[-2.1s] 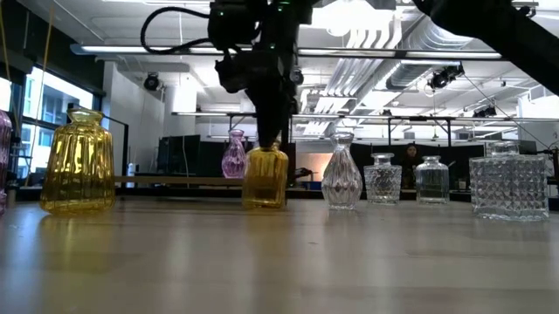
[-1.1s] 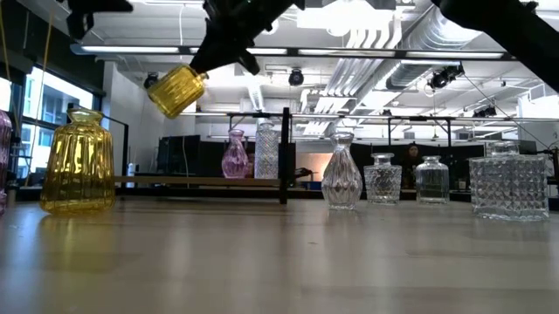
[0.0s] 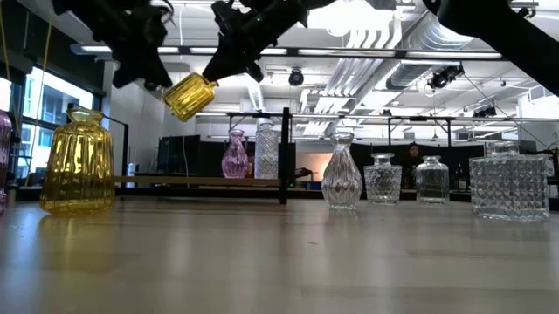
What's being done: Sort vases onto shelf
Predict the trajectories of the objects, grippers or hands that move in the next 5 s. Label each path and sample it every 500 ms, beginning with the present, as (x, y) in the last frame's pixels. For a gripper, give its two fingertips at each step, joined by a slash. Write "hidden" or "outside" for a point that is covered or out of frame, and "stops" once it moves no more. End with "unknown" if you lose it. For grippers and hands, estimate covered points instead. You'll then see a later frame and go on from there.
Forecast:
small yellow ribbed vase: (190, 95) (211, 115) (220, 133) (229, 147) (238, 151) stops
robot's left gripper: (172, 87)/(172, 87) (196, 110)/(196, 110) (195, 88)/(195, 88) (181, 54)/(181, 54) (182, 55)/(182, 55) (182, 55)/(182, 55) (182, 55)/(182, 55) (200, 61)/(200, 61) (238, 63)/(237, 59) (242, 106)/(240, 100) (236, 127)/(232, 125)
robot's right gripper: (205, 77)/(205, 77) (215, 90)/(215, 90) (218, 111)/(218, 111) (239, 128)/(239, 128) (241, 128)/(241, 128) (240, 127)/(240, 128) (231, 121)/(231, 121) (228, 29)/(230, 31) (288, 3)/(289, 6) (305, 6)/(306, 9) (308, 9)/(309, 11)

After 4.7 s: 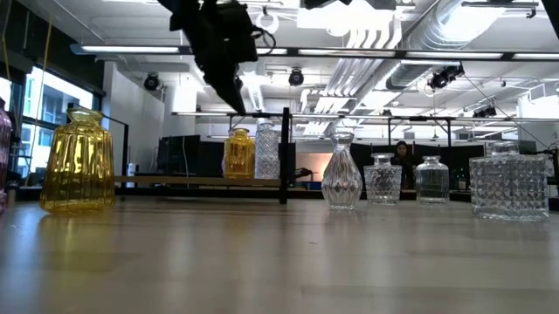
small yellow ribbed vase: (239, 154) (239, 154) (237, 154) (219, 155) (201, 156) (203, 157) (204, 157) (204, 157) (196, 157) (181, 157) (174, 157)
robot's left gripper: (243, 116)/(240, 111) (237, 126)/(233, 124) (240, 136)/(236, 134) (218, 141)/(215, 140) (202, 138)/(200, 136) (204, 137)/(205, 137) (206, 136)/(207, 136) (208, 135)/(209, 135) (197, 141)/(199, 141) (179, 142)/(181, 142) (173, 128)/(176, 127)

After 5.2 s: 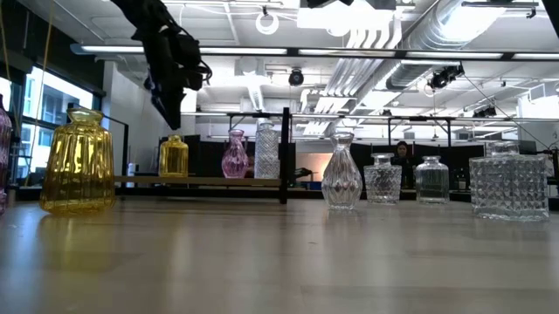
small yellow ribbed vase: (174, 157) (169, 155) (151, 156) (151, 156) (150, 156) (150, 156) (150, 156) (150, 156) (150, 156) (148, 156) (144, 156)
robot's left gripper: (175, 128)/(177, 127) (166, 139)/(168, 138) (153, 135)/(156, 134) (150, 131)/(153, 130) (145, 131)/(149, 131) (141, 132)/(145, 131) (158, 113)/(160, 112) (170, 137)/(170, 136) (166, 139)/(166, 139) (158, 140)/(158, 140) (150, 140)/(150, 140)
robot's right gripper: (308, 4)/(309, 7) (308, 4)/(309, 7) (308, 4)/(309, 7) (308, 4)/(309, 7) outside/(307, 1) outside outside stops

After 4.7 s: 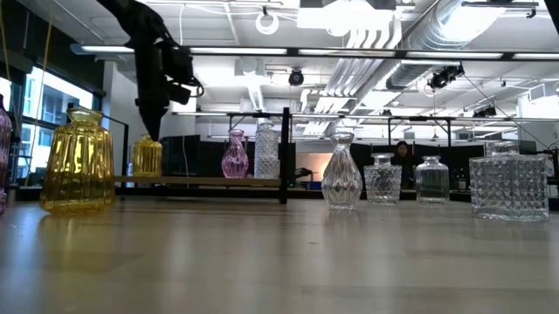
robot's left gripper: (155, 140)/(155, 140) (149, 140)/(149, 140) (165, 111)/(165, 111) (161, 41)/(161, 41) outside outside outside outside outside outside outside
robot's right gripper: outside outside outside outside outside outside/(313, 2) stops

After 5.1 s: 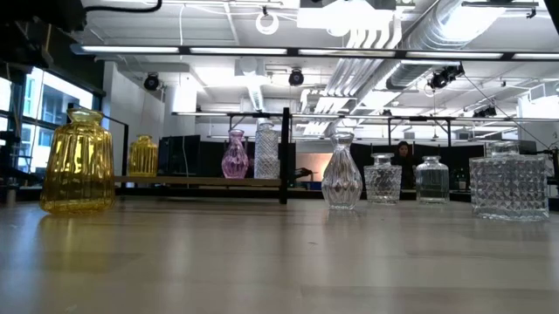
pink ribbed bottle vase: hidden (21, 105) (90, 113) (190, 122) (208, 132) (226, 142) (231, 142) (229, 144) (226, 147) (228, 148) (232, 149)
robot's left gripper: outside (21, 59)/(19, 56) (87, 84)/(86, 83) (190, 92)/(190, 91) (221, 110)/(221, 109) (220, 117)/(221, 116) (224, 117)/(225, 116) (224, 117)/(225, 116) (228, 123)/(229, 121) (226, 124)/(227, 123) (230, 124)/(232, 123)

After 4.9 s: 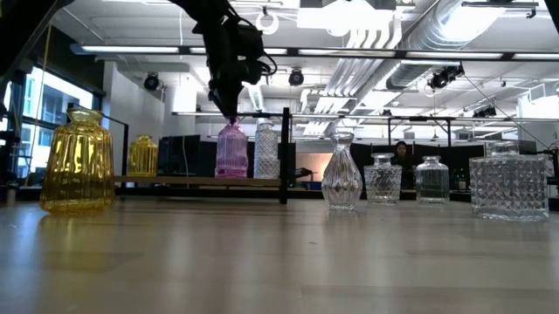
clear teardrop vase: (341, 172) (341, 172) (341, 172) (341, 172) (341, 172) (341, 172) (341, 172) (341, 172) (338, 174) (294, 121) (250, 67)
robot's left gripper: (231, 124)/(232, 123) (232, 124)/(234, 123) (231, 116)/(233, 115) (189, 61)/(189, 55) (136, 35)/(135, 24) (108, 9)/outside outside outside outside outside outside
robot's right gripper: outside outside outside outside (335, 6)/(334, 9) (337, 84)/(337, 87) (332, 120)/(334, 123) (338, 130)/(343, 135) (342, 154)/(347, 158) (299, 102)/(300, 102) (263, 37)/(263, 38)

